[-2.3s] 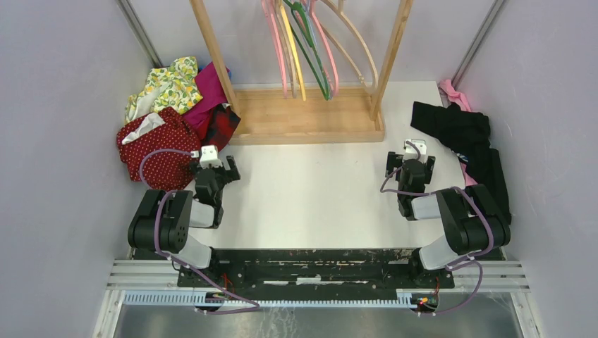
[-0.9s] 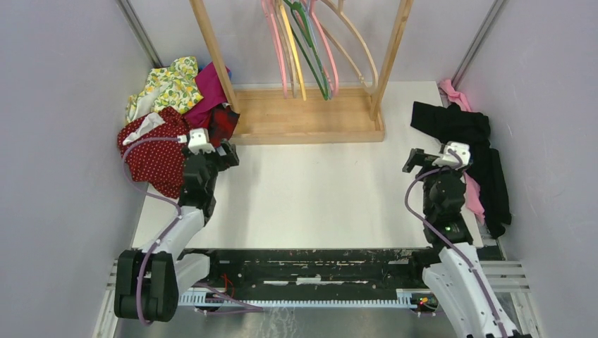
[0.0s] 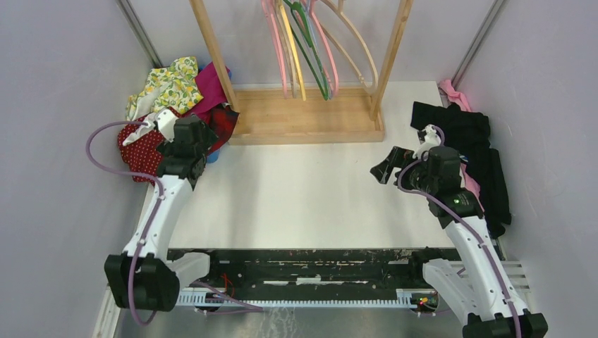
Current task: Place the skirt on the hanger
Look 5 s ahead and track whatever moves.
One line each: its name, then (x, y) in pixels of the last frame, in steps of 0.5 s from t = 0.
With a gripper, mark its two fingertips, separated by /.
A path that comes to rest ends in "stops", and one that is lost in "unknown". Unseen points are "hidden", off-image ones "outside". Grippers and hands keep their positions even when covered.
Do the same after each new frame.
red polka-dot skirt: (160, 149) (163, 149) (166, 148) (174, 151) (240, 173) (293, 190) (310, 192) (309, 184) stops
thin light blue hanger: (315, 42) (315, 42) (315, 42) (315, 42) (315, 42) (315, 42) (317, 41) (319, 39) (317, 40) (309, 44) (303, 40)
robot's left gripper: (184, 153)/(204, 134) (181, 154)/(199, 137) (192, 144)/(192, 144) (193, 119)/(193, 119) (269, 121)/(269, 121) (331, 152)/(331, 152) (335, 121)/(335, 121) (297, 121)/(322, 119) (281, 171)/(306, 171) (264, 211)/(288, 211) (253, 226)/(276, 224)
robot's right gripper: (372, 170)/(394, 173) (367, 177)/(385, 181) (366, 176)/(383, 179) (365, 176)/(382, 179) (367, 172)/(385, 175) (376, 175)/(396, 179) (375, 183)/(392, 187) (351, 205)/(364, 207) (353, 201)/(364, 201) (356, 200)/(367, 200) (353, 198)/(363, 198)

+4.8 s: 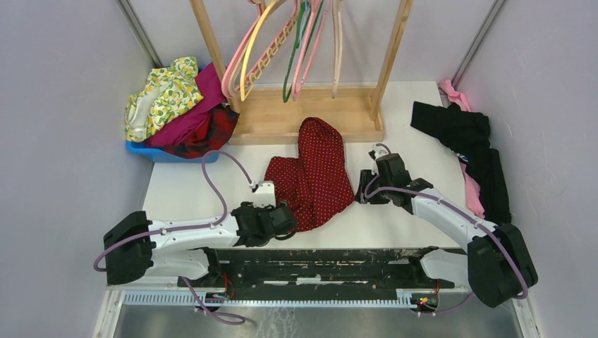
red polka-dot skirt: (309, 180) (309, 179) (308, 179) (307, 179) (312, 178) (319, 181) (320, 183) (309, 163) (310, 139) (313, 158) (313, 167)
thin light blue hanger: (306, 43) (298, 33) (300, 33) (300, 35) (299, 39) (300, 42) (302, 44) (303, 45) (304, 45) (305, 45) (309, 43)
robot's left gripper: (256, 222)/(280, 220) (255, 227)/(277, 225) (263, 224)/(272, 223) (268, 224)/(269, 223) (274, 213)/(274, 213) (271, 184)/(272, 184) (254, 144)/(255, 144) (248, 133)/(250, 133) (253, 94)/(254, 93) (258, 191)/(261, 190) (265, 222)/(276, 221)
robot's right gripper: (355, 199)/(366, 199) (349, 200)/(359, 199) (347, 198)/(357, 198) (345, 200)/(349, 200) (352, 188)/(352, 188) (365, 162)/(365, 162) (388, 144)/(388, 144) (379, 140)/(379, 140) (383, 97)/(383, 97) (366, 190)/(372, 191) (359, 218)/(372, 220)

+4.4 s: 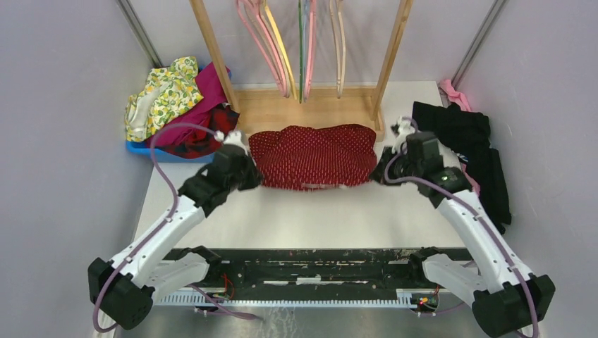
red polka-dot skirt: (313, 157) (313, 166) (313, 175) (313, 177) (313, 177) (315, 177) (329, 187) (352, 197) stops
thin light blue hanger: (305, 45) (308, 44) (312, 42) stops
robot's left gripper: (259, 174)/(260, 174) (266, 222)/(277, 221) (252, 219)/(266, 216) (253, 225)/(266, 221) (262, 221)/(266, 220) (274, 202)/(276, 201) (276, 148)/(279, 148) (255, 127)/(259, 126) (273, 198)/(288, 201) (292, 220)/(307, 226) (302, 221)/(316, 227)
robot's right gripper: (370, 174)/(371, 174) (359, 217)/(372, 218) (358, 228)/(370, 231) (352, 225)/(365, 228) (354, 227)/(359, 228) (357, 211)/(357, 211) (369, 164)/(369, 164) (375, 149)/(375, 149) (375, 156)/(375, 156) stops

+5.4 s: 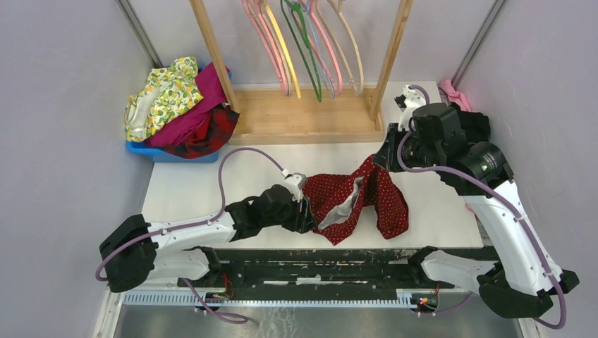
red polka-dot skirt: (356, 199) (356, 199) (355, 196) (330, 153) (286, 131) (307, 159) (308, 123) (315, 125) (319, 157) (315, 168) (314, 177)
robot's left gripper: (306, 219)/(317, 223) (314, 221)/(316, 221) (314, 207)/(314, 207) (278, 131)/(278, 131) (264, 89)/(264, 89) (268, 92)/(268, 92) (266, 58)/(266, 58) (271, 119)/(271, 119) (275, 170)/(275, 170) (268, 193)/(268, 193) (263, 199)/(265, 199)
robot's right gripper: (374, 158)/(374, 158) (374, 159)/(374, 159) (375, 156)/(375, 156) (376, 105)/(376, 105) (370, 124)/(370, 124) (370, 129)/(370, 129) (369, 73)/(369, 73) (368, 132)/(368, 132) (368, 193)/(368, 193) (365, 211)/(365, 211) (362, 226)/(362, 226)

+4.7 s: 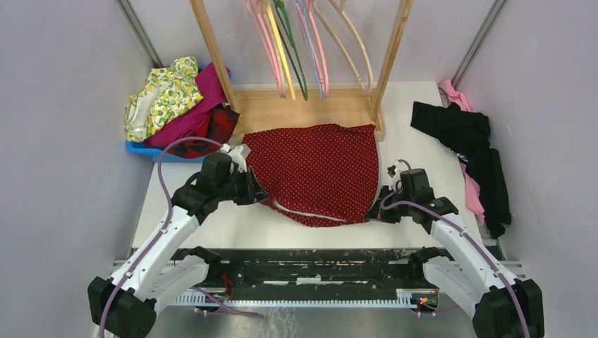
red polka-dot skirt: (315, 172) (314, 181) (313, 185) (313, 185) (313, 186) (314, 187) (314, 187) stops
robot's left gripper: (266, 196)/(267, 196) (263, 200)/(266, 199) (294, 207)/(299, 208) (345, 220)/(348, 221) (353, 225)/(354, 226) (357, 224)/(357, 225) (357, 226)/(357, 226) (351, 230)/(351, 230) (346, 233)/(346, 233) (344, 234)/(344, 234) (337, 230)/(344, 232)
robot's right gripper: (364, 217)/(364, 217) (358, 229)/(362, 230) (365, 180)/(373, 181) (375, 163)/(380, 164) (373, 152)/(379, 154) (373, 143)/(379, 145) (376, 142)/(378, 142) (378, 142)/(378, 142) (380, 135)/(380, 135) (383, 122)/(386, 123) (380, 124)/(386, 126)

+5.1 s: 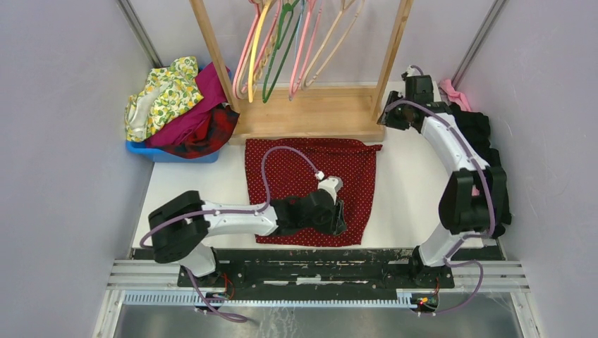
thin light blue hanger: (301, 41) (301, 41) (301, 41) (301, 41) (301, 42) (300, 44) (301, 45) (307, 45) (318, 41) stops
robot's left gripper: (336, 224)/(345, 227) (304, 186)/(324, 190) (264, 153)/(286, 153) (244, 154)/(267, 150) (230, 159)/(249, 151) (233, 160)/(251, 152) stops
robot's right gripper: (379, 122)/(387, 124) (378, 143)/(387, 145) (373, 120)/(382, 121) (345, 70)/(353, 70) (300, 62)/(307, 60) (278, 63)/(288, 62) (287, 69)/(299, 68) (293, 60)/(307, 59) (299, 67)/(311, 66) (310, 68)/(324, 66) (316, 63)/(333, 60)

